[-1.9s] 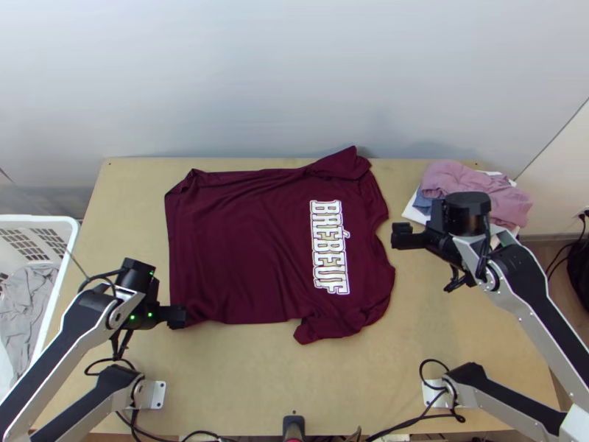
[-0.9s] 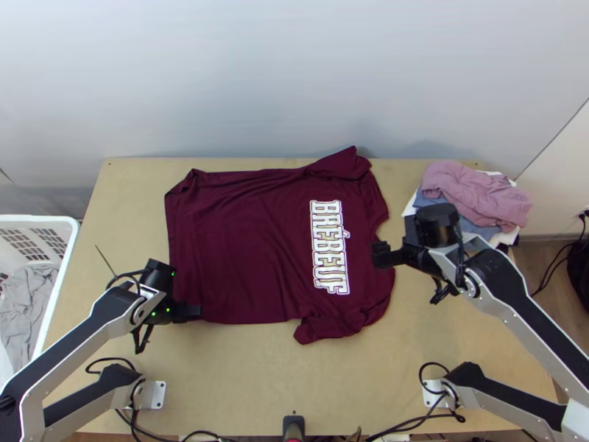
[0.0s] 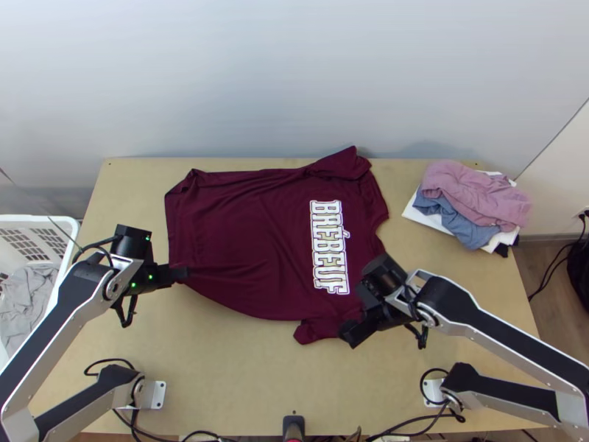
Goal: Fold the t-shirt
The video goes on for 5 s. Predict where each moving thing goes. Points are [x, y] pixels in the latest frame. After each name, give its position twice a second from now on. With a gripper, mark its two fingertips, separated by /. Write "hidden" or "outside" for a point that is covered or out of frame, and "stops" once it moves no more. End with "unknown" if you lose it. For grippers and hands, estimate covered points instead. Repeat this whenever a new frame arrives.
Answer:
maroon t-shirt: [283, 242] [283, 242] [283, 242] [280, 241] [281, 252] [284, 268] [282, 275] [278, 280] stops
robot's left gripper: [169, 277]/[169, 277] [167, 276]/[167, 276] [164, 277]/[164, 277] [158, 283]/[158, 283] [150, 294]/[150, 294] [140, 296]/[140, 296] [126, 298]/[153, 291] [133, 255]/[164, 241] [158, 232]/[186, 220] [165, 229]/[184, 222] [172, 212]/[172, 212]
robot's right gripper: [335, 336]/[361, 317] [333, 345]/[357, 322] [342, 326]/[345, 322] [363, 316]/[363, 316] [378, 344]/[378, 344] [376, 365]/[376, 365] [357, 376]/[374, 355] [343, 334]/[367, 318] [326, 282]/[351, 275] [326, 275]/[352, 270] [328, 273]/[354, 268]

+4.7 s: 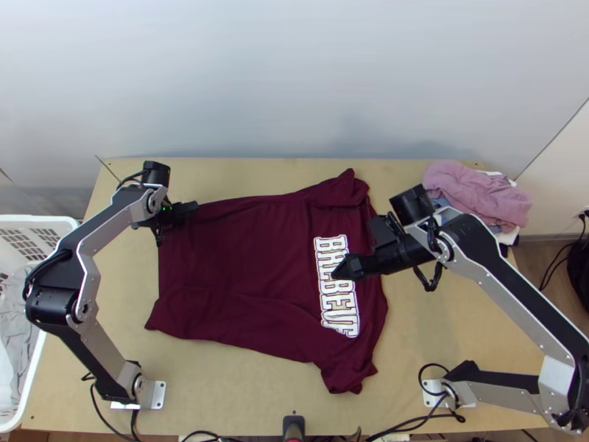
maroon t-shirt: [278, 280] [278, 279] [272, 274] [269, 271] [269, 271] [268, 268] [266, 257] [263, 239] [261, 239] [262, 246] [264, 255]
robot's left gripper: [171, 221]/[178, 219] [168, 201]/[168, 201] [152, 180]/[152, 180] [151, 173]/[151, 173] [152, 173]/[152, 173] [153, 170]/[153, 170] [150, 158]/[150, 158] [148, 144]/[148, 144] [152, 147]/[152, 147] [144, 167]/[144, 167] [139, 202]/[139, 202]
robot's right gripper: [327, 277]/[354, 272] [328, 249]/[354, 246] [339, 200]/[367, 198] [344, 190]/[373, 190] [345, 187]/[366, 189] [352, 175]/[352, 175] [351, 138]/[351, 138] [347, 114]/[347, 114] [347, 131]/[347, 131] [342, 169]/[343, 169] [345, 221]/[346, 221]

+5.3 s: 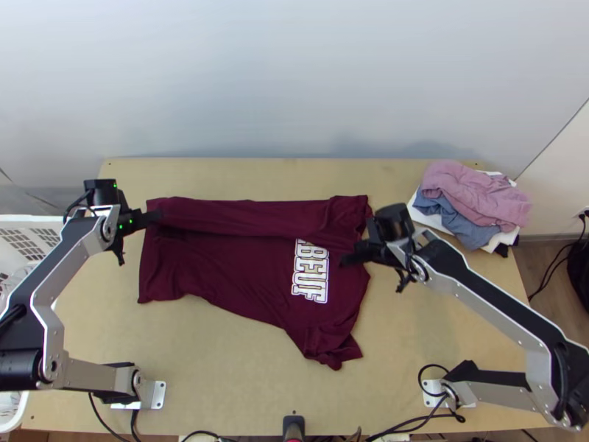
robot's left gripper: [140, 218]/[140, 218] [140, 234]/[140, 234] [133, 242]/[150, 237] [141, 262]/[161, 256] [152, 270]/[160, 268] [146, 271]/[146, 271] [139, 285]/[139, 285] [132, 293]/[132, 293] [134, 291]/[136, 291] [120, 293]/[142, 289] [125, 308]/[146, 306]
robot's right gripper: [353, 243]/[353, 243] [361, 268]/[361, 268] [349, 273]/[378, 263] [359, 263]/[391, 255] [365, 267]/[398, 258] [367, 269]/[399, 260] [365, 273]/[398, 263] [355, 302]/[385, 289] [348, 360]/[372, 339] [340, 372]/[362, 351] [342, 369]/[365, 348]

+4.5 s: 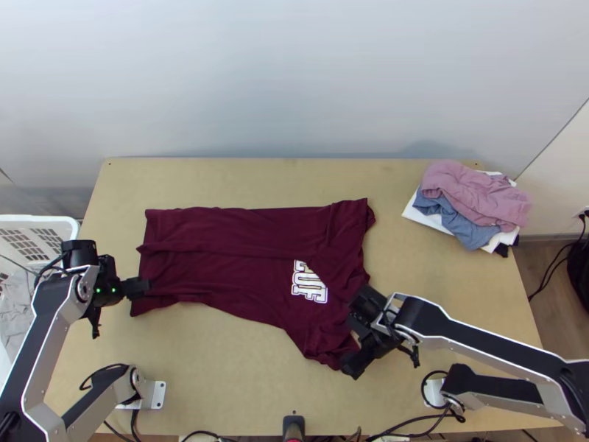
maroon t-shirt: [263, 267] [263, 267] [263, 267] [263, 267] [261, 264] [261, 254] [260, 245] [258, 239] [255, 232] stops
robot's left gripper: [120, 293]/[142, 289] [125, 308]/[146, 306] [135, 309]/[146, 309] [142, 305]/[142, 305] [133, 295]/[133, 295] [124, 280]/[124, 280] [119, 246]/[119, 246] [127, 218]/[127, 218] [132, 196]/[132, 196] [145, 190]/[145, 190] [140, 196]/[157, 191]
robot's right gripper: [340, 372]/[362, 351] [342, 369]/[365, 348] [341, 366]/[361, 348] [348, 353]/[349, 352] [359, 325]/[360, 325] [372, 297]/[372, 297] [368, 257]/[368, 257] [365, 218]/[366, 218] [361, 190]/[362, 190] [356, 184]/[357, 184] [347, 186]/[364, 187]

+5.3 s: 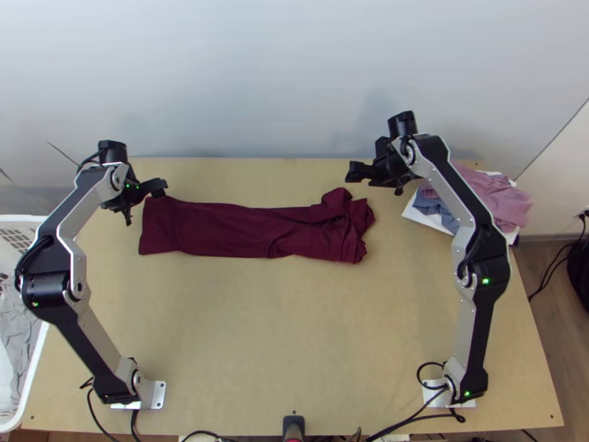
maroon t-shirt: [256, 229] [256, 229] [256, 229] [257, 229] [259, 228] [263, 224] [266, 219] [274, 217] [294, 222] [308, 226] [314, 230]
robot's left gripper: [134, 203]/[159, 194] [134, 223]/[160, 215] [141, 227]/[167, 220] [151, 231]/[173, 226] [169, 222]/[170, 222] [170, 191]/[172, 191] [191, 161]/[192, 161] [216, 164]/[217, 164] [267, 181]/[269, 182] [311, 194]/[312, 194] [336, 210]/[337, 211]
robot's right gripper: [343, 180]/[369, 183] [321, 188]/[349, 189] [300, 214]/[328, 210] [288, 219]/[315, 213] [277, 222]/[303, 217] [257, 239]/[283, 233] [261, 252]/[286, 247] [279, 229]/[305, 227] [319, 216]/[344, 219] [341, 217]/[365, 224] [352, 218]/[375, 227]

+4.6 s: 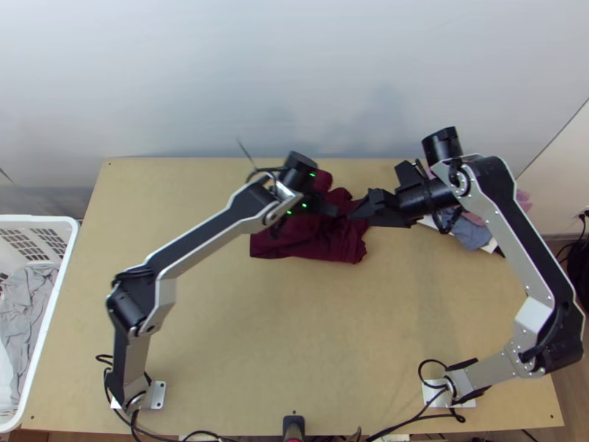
robot's left gripper: [319, 197]/[320, 197] [339, 212]/[341, 212] [324, 188]/[355, 198] [268, 180]/[301, 187] [251, 181]/[284, 185] [244, 189]/[277, 192] [240, 194]/[272, 197] [206, 201]/[240, 202] [190, 213]/[224, 213] [183, 219]/[217, 219] [188, 221]/[221, 222]
robot's right gripper: [344, 217]/[367, 224] [353, 219]/[377, 228] [356, 219]/[378, 229] [310, 214]/[334, 218] [303, 224]/[327, 227] [329, 249]/[353, 251] [338, 242]/[363, 238] [317, 233]/[345, 218] [314, 233]/[343, 212] [309, 242]/[337, 220] [307, 253]/[333, 230]

